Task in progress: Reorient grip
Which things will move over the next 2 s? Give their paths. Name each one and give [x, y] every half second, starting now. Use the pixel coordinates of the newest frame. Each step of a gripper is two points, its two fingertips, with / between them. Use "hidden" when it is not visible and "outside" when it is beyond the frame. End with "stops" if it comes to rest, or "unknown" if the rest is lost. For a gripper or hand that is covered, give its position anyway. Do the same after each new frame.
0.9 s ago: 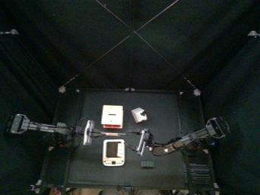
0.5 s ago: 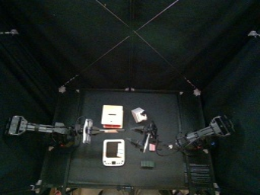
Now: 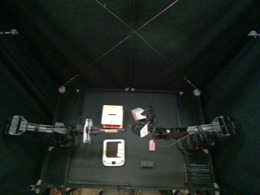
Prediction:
right gripper: [131, 125]/[132, 129] [129, 127]/[128, 134] [127, 129]/[126, 137] [126, 131]/[124, 139] [124, 134]/[123, 141]

